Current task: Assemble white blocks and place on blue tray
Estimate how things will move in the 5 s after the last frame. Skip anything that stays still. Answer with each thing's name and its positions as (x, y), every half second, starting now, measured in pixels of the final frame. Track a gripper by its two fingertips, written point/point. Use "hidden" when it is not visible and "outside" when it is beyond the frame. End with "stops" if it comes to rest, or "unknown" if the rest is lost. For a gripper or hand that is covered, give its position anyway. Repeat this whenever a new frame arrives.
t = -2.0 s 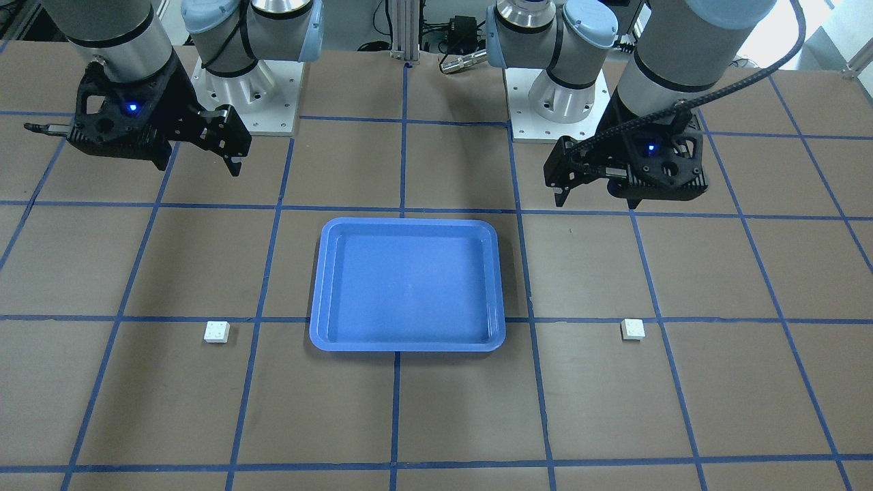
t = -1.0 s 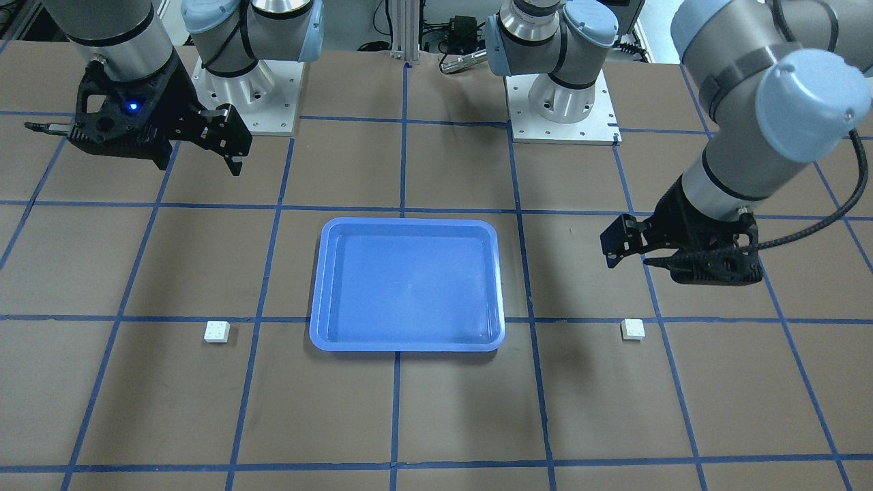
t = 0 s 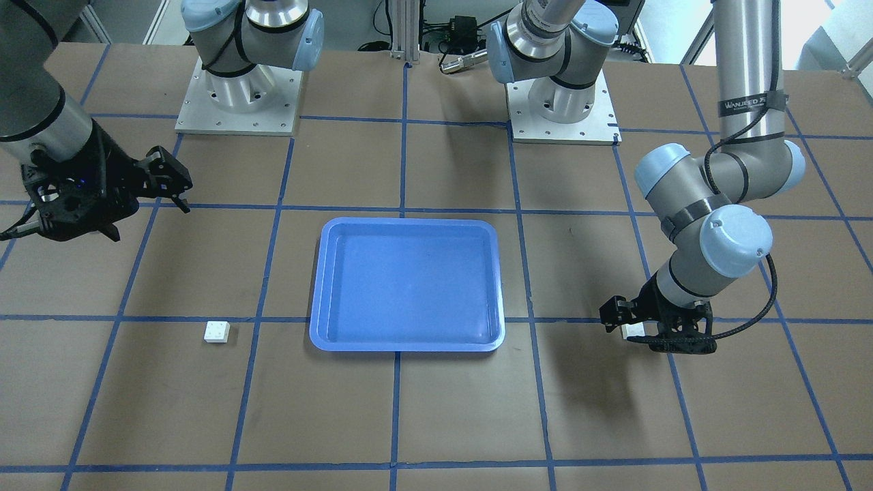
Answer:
small white block: (633, 329) (633, 329) (628, 328) (621, 327) (615, 326) (556, 309) (496, 292) (445, 277) hidden hidden hidden
robot's left gripper: (656, 330)/(608, 328) (659, 331)/(615, 329) (649, 332)/(620, 331) (642, 333)/(625, 332) (623, 328)/(605, 327) (572, 312)/(553, 311) (500, 290)/(482, 290) (454, 278)/(435, 280) (432, 280)/(414, 282) (423, 283)/(405, 285) (417, 282)/(399, 283)
robot's right gripper: (187, 210)/(123, 235) (158, 233)/(104, 276) (143, 258)/(107, 311) (153, 289)/(133, 344) (172, 312)/(156, 366) (197, 303)/(187, 354) (208, 298)/(199, 348) (212, 301)/(205, 350) (216, 303)/(210, 351) (218, 303)/(211, 351) (221, 310)/(216, 345)

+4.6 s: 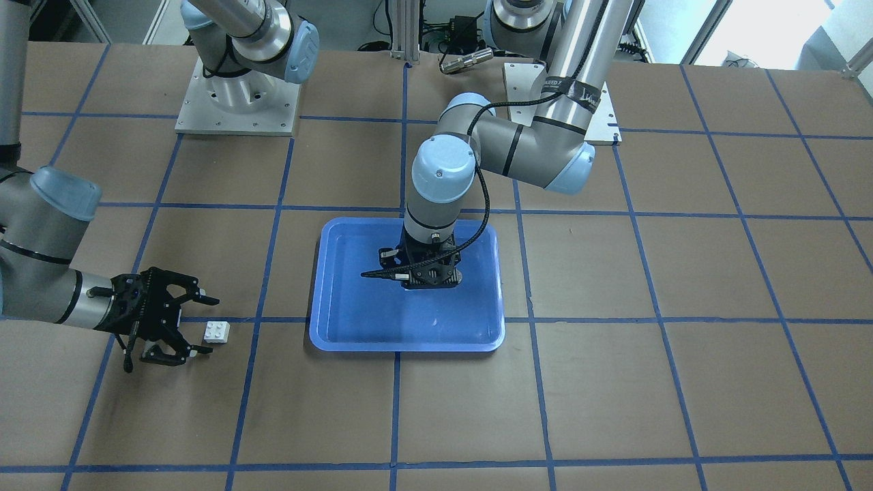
small white block: (216, 331) (217, 329) (218, 327) (219, 324) (262, 313) (312, 302) (353, 291) (370, 285) (376, 283) stops
robot's left gripper: (421, 283)/(404, 284) (417, 282)/(398, 283) (425, 282)/(386, 283) (436, 293)/(403, 294) (438, 304)/(434, 305) (438, 300)/(438, 300) (435, 288)/(435, 288) (425, 281)/(425, 281) stops
robot's right gripper: (218, 304)/(211, 351) (221, 311)/(216, 344) (222, 316)/(218, 339) (224, 316)/(222, 335) (246, 304)/(243, 324) (316, 286)/(315, 306) (357, 285)/(356, 304) (374, 276)/(373, 294) (381, 276)/(380, 294) stops

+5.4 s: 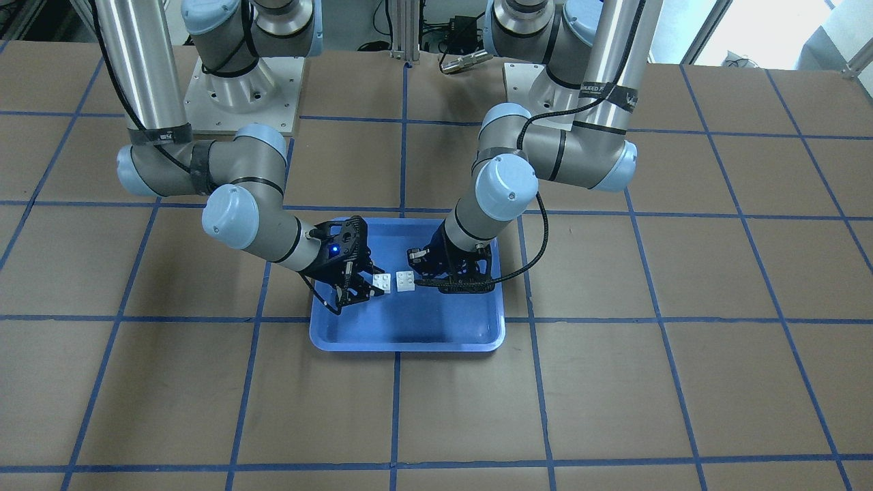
robot's left gripper: (424, 279)/(424, 279) (424, 278)/(424, 278) (424, 278)/(423, 278) (423, 279)/(423, 279) (418, 277)/(418, 277) (416, 277)/(416, 277) (411, 273)/(411, 273) (423, 280)/(422, 280) (471, 277)/(471, 277) (557, 234)/(556, 234) (593, 187)/(590, 187)
robot's right gripper: (383, 275)/(382, 292) (389, 272)/(389, 289) (391, 267)/(391, 289) (389, 255)/(382, 300) (375, 250)/(345, 290) (344, 248)/(294, 274) (263, 237)/(195, 249) (244, 206)/(172, 204) (236, 201)/(168, 190) (217, 202)/(150, 187) (209, 180)/(144, 163)

